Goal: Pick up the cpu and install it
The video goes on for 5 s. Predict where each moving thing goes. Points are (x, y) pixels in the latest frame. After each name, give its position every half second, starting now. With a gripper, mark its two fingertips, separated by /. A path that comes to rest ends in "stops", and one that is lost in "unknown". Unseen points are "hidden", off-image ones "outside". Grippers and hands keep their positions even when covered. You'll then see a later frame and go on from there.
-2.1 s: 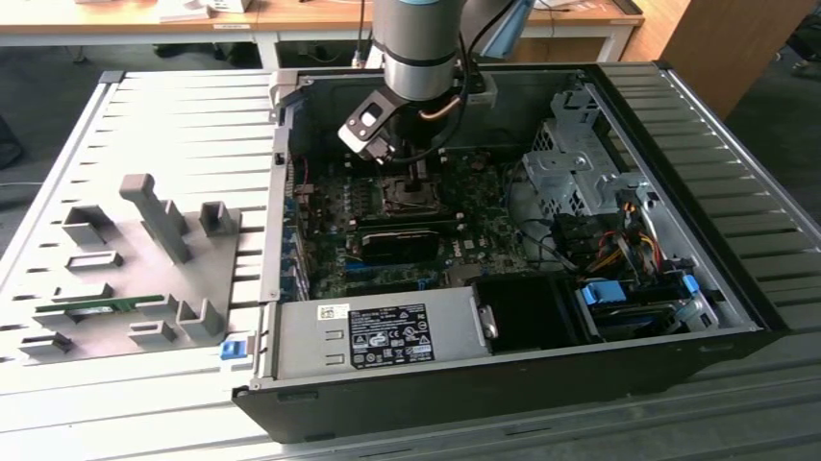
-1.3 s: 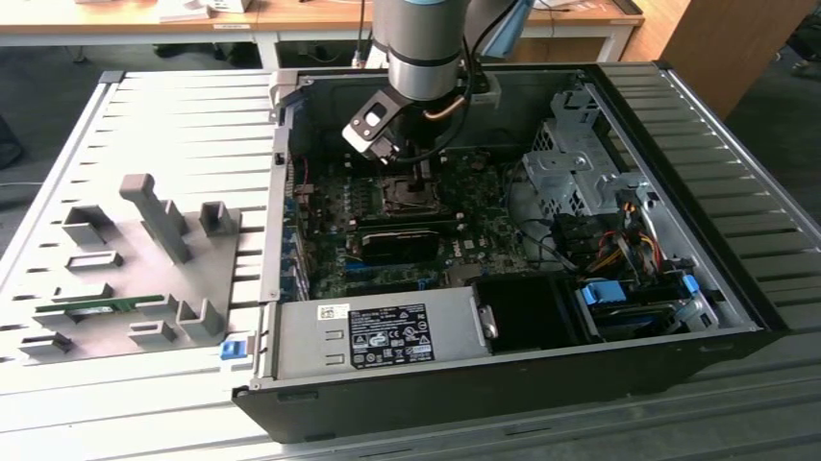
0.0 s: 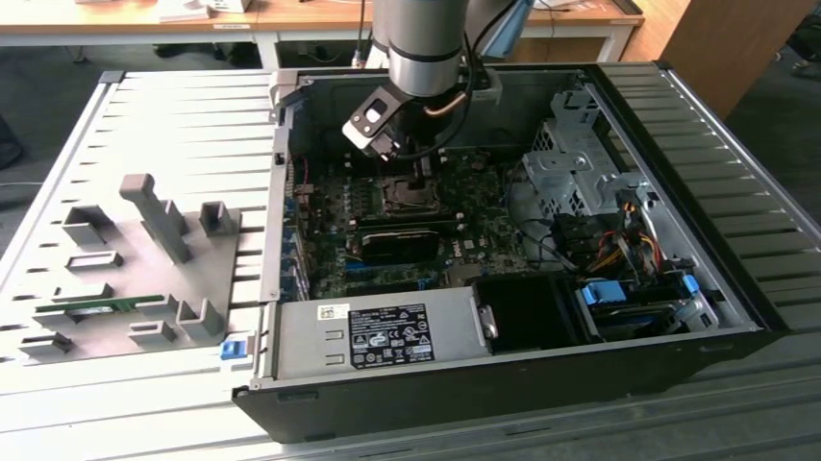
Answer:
gripper: (417, 197)/(416, 197) (417, 194)/(417, 194) (417, 192)/(417, 192) (417, 187)/(417, 186) (418, 181)/(418, 180) (419, 174)/(419, 174) (419, 168)/(419, 167) (420, 161)/(420, 161) (420, 153)/(420, 153) (421, 145)/(421, 145) (421, 142)/(421, 141)

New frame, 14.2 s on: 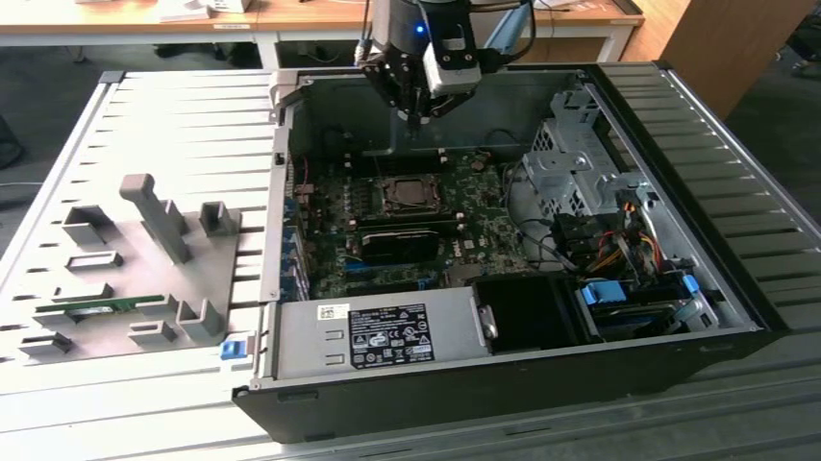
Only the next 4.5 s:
gripper: (413, 147)/(413, 146) (413, 147)/(412, 147) (413, 147)/(412, 147) (412, 148)/(412, 148) (412, 149)/(411, 149) (411, 152)/(410, 152) (406, 153)/(406, 153) (401, 158)/(401, 158) (401, 158)/(401, 158) (396, 161)/(395, 161)

